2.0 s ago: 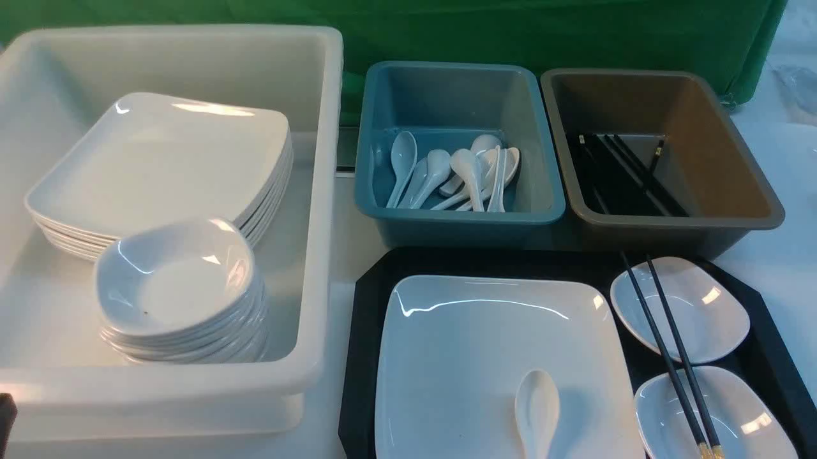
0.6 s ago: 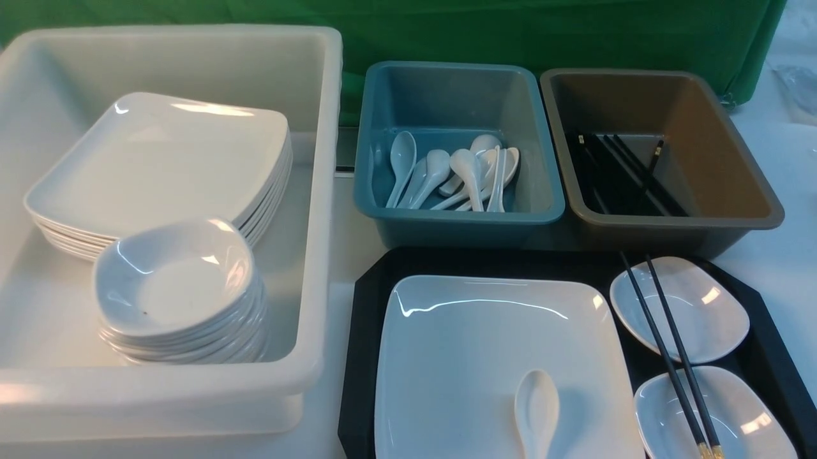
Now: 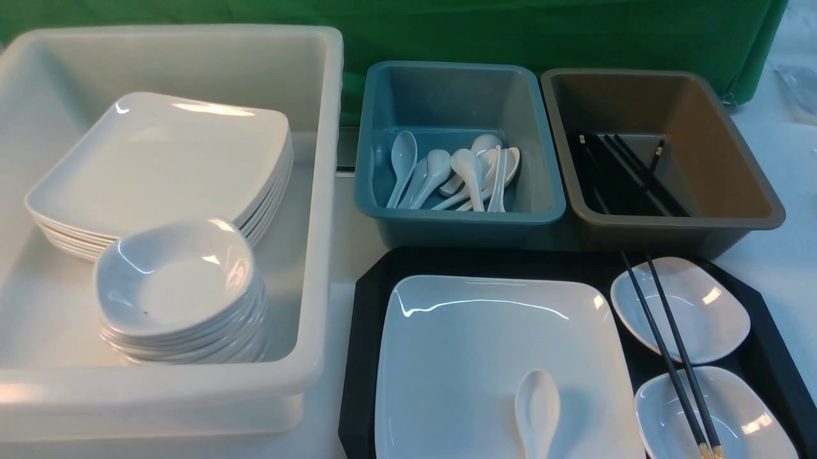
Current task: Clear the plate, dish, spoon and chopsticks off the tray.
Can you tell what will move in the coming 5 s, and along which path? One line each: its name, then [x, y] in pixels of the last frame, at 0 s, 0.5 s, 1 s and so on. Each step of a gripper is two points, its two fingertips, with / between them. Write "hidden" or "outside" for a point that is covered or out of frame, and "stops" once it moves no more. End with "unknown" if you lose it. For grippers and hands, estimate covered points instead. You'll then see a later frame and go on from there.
white soup spoon: [537, 417] [537, 417] [537, 417] hidden hidden hidden hidden [499, 237] [453, 126] [452, 170] [452, 170]
robot's left gripper: outside [114, 171]/[114, 171] [346, 309]/[346, 309] [523, 426]/[531, 434] [520, 455]/outside outside [529, 445]/[536, 452] [550, 129]/[558, 133] [465, 93]/[479, 96] [419, 87]/[430, 91] [292, 92]/[293, 92]
robot's right gripper: outside outside outside outside outside outside outside outside outside [812, 257]/outside [665, 299]/[725, 283]

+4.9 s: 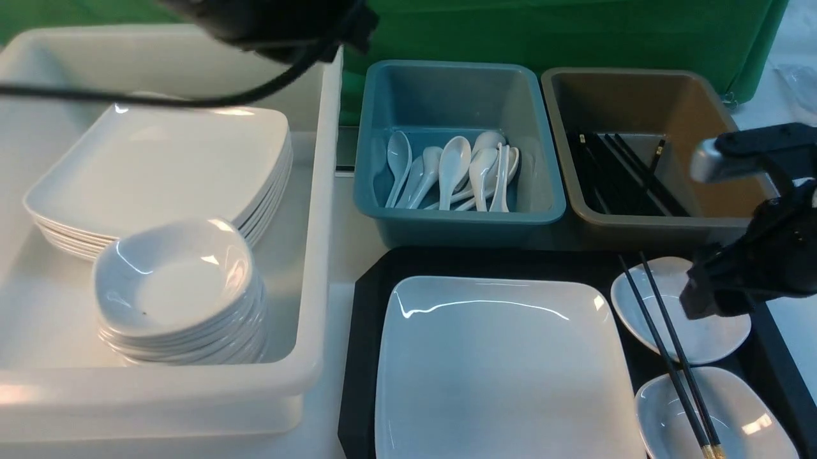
pair of black chopsticks: [675, 358] [675, 358] [675, 358] [673, 360] [684, 276] [695, 193] [677, 176] [652, 175] [638, 175] stops
robot's left gripper: [325, 48]/[327, 48] [187, 290]/[189, 291] [149, 298]/[151, 298] [147, 297]/[149, 297] [147, 293]/[148, 293] [150, 263]/[152, 264] [159, 260]/[160, 260] [159, 260]/[160, 260] [163, 257]/[164, 257] [167, 250]/[168, 250] [167, 261]/[169, 261]
robot's right gripper: [690, 291]/[751, 277] [632, 308]/[684, 292] [629, 309]/[678, 295] [641, 310]/[669, 303] [648, 307]/[659, 305] [671, 179]/[683, 178] [679, 34]/[689, 35] [645, 97]/[672, 102] [749, 119]/[780, 118] [667, 454]/[710, 419] outside/[696, 447]

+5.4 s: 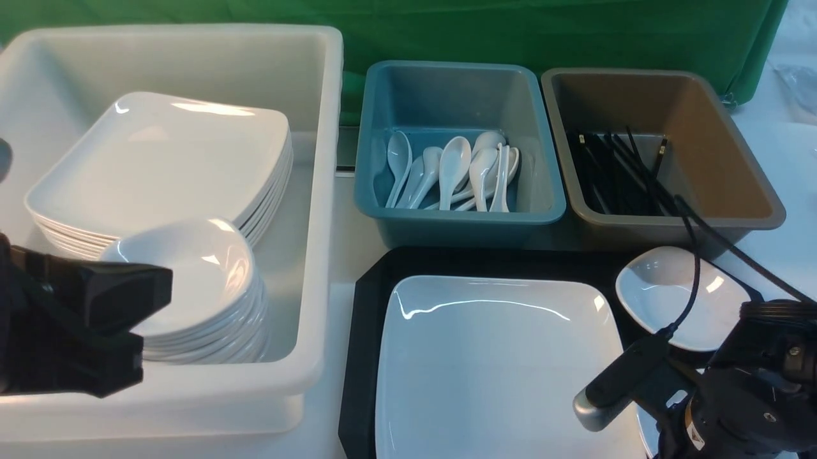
small white dish: [716, 425] [728, 379] [553, 115] [297, 164] [144, 226] [155, 273] [170, 270] stops
robot's left gripper: [164, 283]/[166, 284] [156, 285]/[158, 285] outside outside outside outside [94, 275]/[96, 275] [127, 296]/[129, 296] stops
robot's right gripper: outside [695, 410]/[701, 405] [563, 116]/[570, 112] [207, 145]/[213, 138] [158, 250]/[164, 240] [150, 295]/[192, 236] [527, 97]/[531, 94] [683, 292]/[718, 271] [654, 345]/[691, 313] [645, 339]/[676, 310] [646, 330]/[657, 318]

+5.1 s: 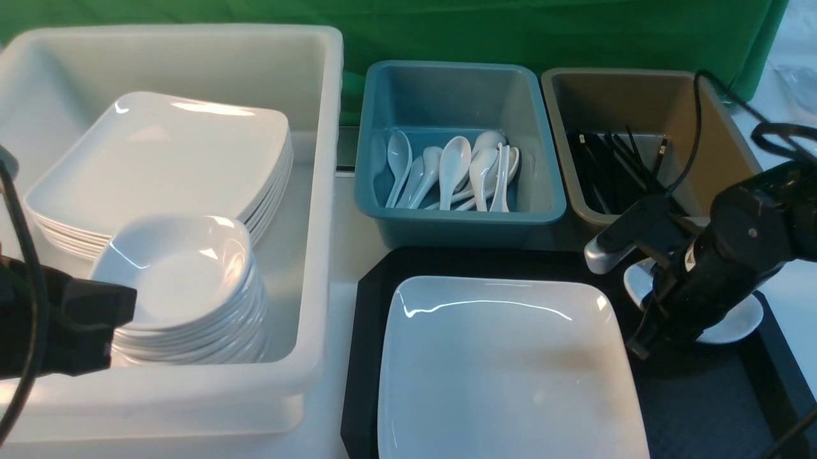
small white dish: [693, 297] [503, 197] [313, 97] [158, 203] [155, 253] [162, 266] stops
white square plate: [509, 381] [509, 381] [509, 381] [509, 381] [509, 381] [509, 381] [509, 381] [509, 381] [500, 383] [505, 367] [527, 248]
robot's left gripper: [127, 297]/[129, 298] [116, 263]/[118, 263] outside outside outside outside outside/[2, 225] [0, 228]/[3, 228] stops
robot's right gripper: [651, 322]/[661, 312] [710, 148]/[716, 145] [320, 96]/[325, 90] [164, 229]/[168, 222] [136, 274]/[162, 229] [464, 77]/[467, 73] [719, 253]/[721, 253] [613, 288]/[644, 291] [572, 303]/[603, 299] [586, 283]/[597, 281] [648, 164]/[653, 162]

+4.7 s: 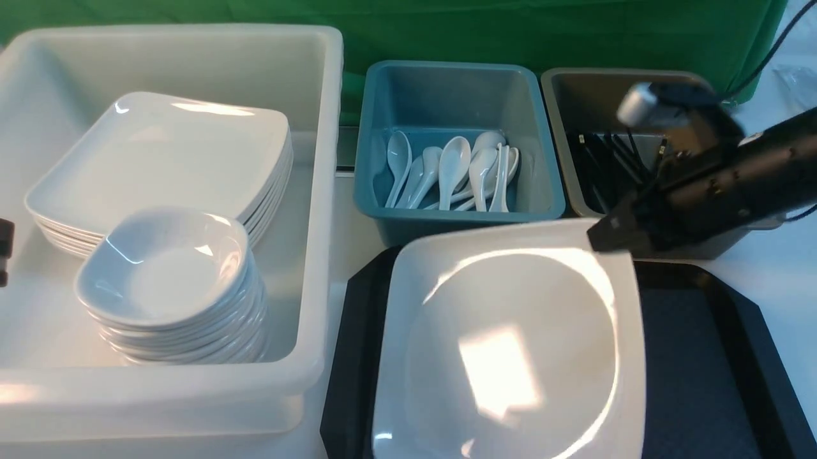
white square plate: [512, 356] [537, 176] [380, 40] [273, 45] [189, 82] [177, 105] [159, 151] [154, 163] [154, 164] [157, 162] [163, 158]
robot's left gripper: [1, 236]/[3, 236] outside/[3, 220] outside/[2, 207] outside/[1, 207] outside/[2, 208] outside/[1, 222] outside/[2, 224] outside [28, 194]/[31, 194] [36, 234]/[38, 234] [122, 239]/[123, 239]
robot's right gripper: [606, 231]/[611, 230] [672, 58]/[678, 56] outside outside outside [299, 21]/[305, 21] [290, 24]/[317, 25] [289, 42]/[308, 38] outside outside outside

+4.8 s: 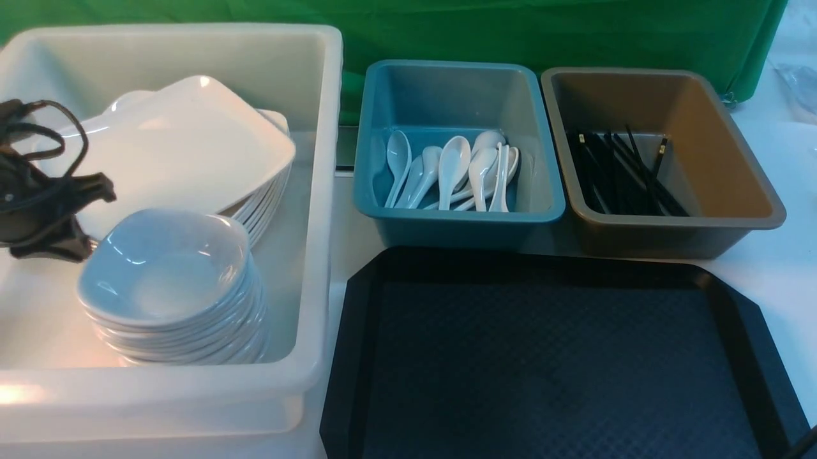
robot's left gripper: [88, 250]/[90, 250] [78, 211]/[80, 211] [68, 143]/[69, 143] [86, 179]/[88, 178] [86, 206]/[87, 206] [63, 188]/[65, 188] [83, 103]/[85, 102] [214, 41]/[216, 42] [103, 218]/[105, 219] [105, 312]/[108, 313] [80, 271]/[83, 272]

